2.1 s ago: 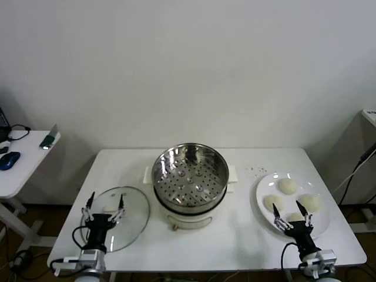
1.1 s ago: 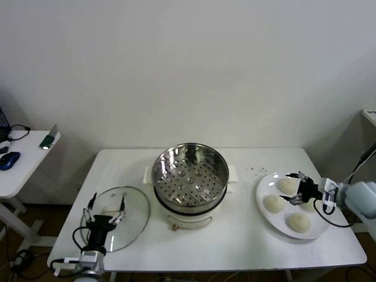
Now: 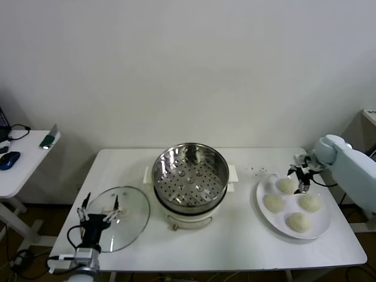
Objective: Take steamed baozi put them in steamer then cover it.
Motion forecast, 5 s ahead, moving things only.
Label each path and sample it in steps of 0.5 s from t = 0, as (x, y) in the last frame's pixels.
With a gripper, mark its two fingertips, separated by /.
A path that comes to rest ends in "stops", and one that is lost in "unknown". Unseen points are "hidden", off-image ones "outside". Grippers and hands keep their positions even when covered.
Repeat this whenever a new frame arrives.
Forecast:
white baozi: (287, 186) (287, 186) (287, 186) (282, 176) (274, 159) (239, 135) (207, 143) (190, 157) (189, 164) stops
robot's left gripper: (89, 193)/(116, 195) (88, 193)/(115, 196) (87, 194)/(114, 196) (87, 195)/(114, 197) (87, 197)/(114, 199) (89, 198)/(115, 200) (90, 199)/(116, 202) (89, 199)/(115, 201) (89, 201)/(115, 203) stops
robot's right gripper: (289, 176)/(295, 195) (290, 178)/(296, 196) (289, 179)/(295, 195) (288, 176)/(294, 191) (268, 147)/(278, 161) (223, 125)/(239, 134) (188, 144)/(206, 146) (181, 160)/(199, 160) (179, 163)/(200, 164) (195, 150)/(217, 156) (236, 148)/(247, 168)

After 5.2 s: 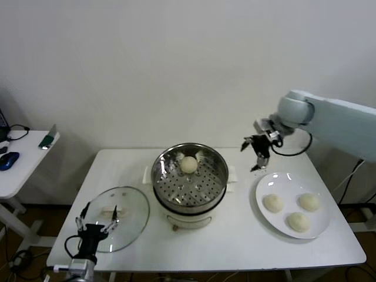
white baozi: (274, 203) (274, 203) (274, 203) (274, 203) (274, 200) (269, 175) (235, 162) (196, 157) (176, 168) (173, 181) (173, 182)
robot's right gripper: (251, 159)/(258, 179) (269, 179)/(274, 199) (276, 191)/(280, 210) (276, 195)/(279, 214) (277, 195)/(280, 211) (269, 162)/(272, 178) (230, 127)/(232, 143) (189, 141)/(191, 157) (178, 167)/(181, 184) (177, 172)/(181, 191) (194, 156)/(200, 175)

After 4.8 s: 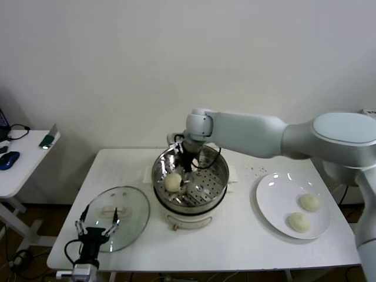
white baozi: (299, 222) (299, 222) (299, 222) (299, 222) (299, 222) (297, 217) (281, 185) (246, 157) (208, 169) (195, 190) (193, 194)
robot's left gripper: (88, 205)/(115, 207) (87, 205)/(114, 207) (84, 206)/(111, 208) (85, 209)/(112, 211) (85, 210)/(111, 212) (83, 212)/(110, 213) (83, 211)/(110, 212) (91, 211)/(117, 213) (94, 210)/(120, 213) (92, 212)/(118, 215) (91, 213)/(117, 215)
robot's right gripper: (181, 164)/(186, 184) (222, 155)/(230, 176) (267, 183)/(276, 205) (290, 206)/(299, 228) (297, 212)/(305, 233) (297, 213)/(305, 231) (280, 177)/(293, 191) (233, 147)/(251, 156) (194, 169)/(214, 171) (186, 193)/(207, 192) (183, 189)/(206, 187)

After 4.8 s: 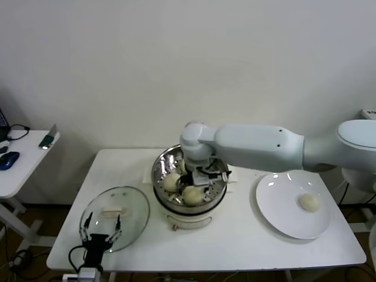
white baozi: (310, 203) (310, 203) (310, 203) (310, 203) (310, 203) (310, 203) (309, 202) (307, 199) (277, 157) (236, 147) (213, 155)
robot's left gripper: (92, 212)/(118, 214) (91, 214)/(117, 216) (90, 213)/(117, 215) (88, 213)/(115, 215) (88, 215)/(115, 216) (88, 215)/(115, 216) (88, 214)/(115, 215) (88, 213)/(115, 215) (92, 211)/(118, 213) (96, 208)/(122, 211) (96, 205)/(122, 209)
robot's right gripper: (183, 194)/(206, 192) (195, 167)/(218, 171) (239, 144)/(252, 163) (287, 173)/(295, 194) (311, 188)/(318, 209) (311, 193)/(318, 213) (309, 195)/(316, 213) (308, 192)/(313, 207) (277, 151)/(279, 166) (233, 131)/(236, 147) (216, 152)/(219, 168)

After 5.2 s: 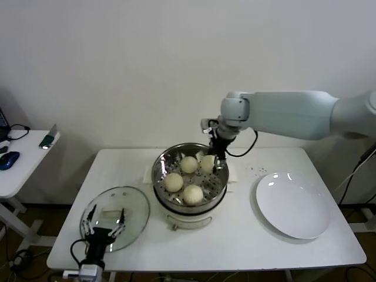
white baozi: (209, 164) (205, 173) stops
robot's left gripper: (96, 205)/(122, 208) (96, 203)/(122, 207) (97, 202)/(123, 206) (99, 201)/(125, 205) (98, 196)/(124, 200) (99, 194)/(125, 198) (94, 192)/(118, 202) (109, 205)/(117, 220) (113, 203)/(115, 217) (114, 195)/(114, 208) (114, 191)/(115, 202)
robot's right gripper: (212, 158)/(215, 174) (208, 166)/(211, 181) (208, 163)/(213, 182) (207, 147)/(212, 167) (208, 125)/(208, 147) (225, 109)/(214, 130) (270, 115)/(249, 128) (310, 145)/(285, 150) (325, 162)/(299, 165) (335, 172)/(308, 174) (336, 176)/(309, 179)

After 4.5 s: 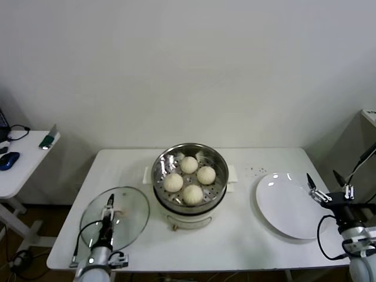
glass lid: (115, 219) (112, 219) (109, 218) (97, 212) (94, 193) (124, 179) (167, 172) (193, 169) (191, 171) (190, 174) (189, 175)
robot's left gripper: (114, 195)/(114, 208) (114, 191)/(115, 202) (113, 195)/(113, 198) (101, 191)/(102, 192) (81, 169)/(82, 171) (122, 145)/(122, 147) (174, 141)/(174, 143) (196, 144)/(196, 146) (191, 146)/(191, 147) (191, 149)/(191, 150) (189, 150)/(189, 152)
robot's right gripper: (335, 172)/(308, 174) (336, 176)/(309, 179) (338, 178)/(311, 181) (340, 176)/(313, 180) (334, 171)/(308, 175) (320, 167)/(295, 173) (321, 167)/(296, 173) (327, 171)/(302, 176) stops

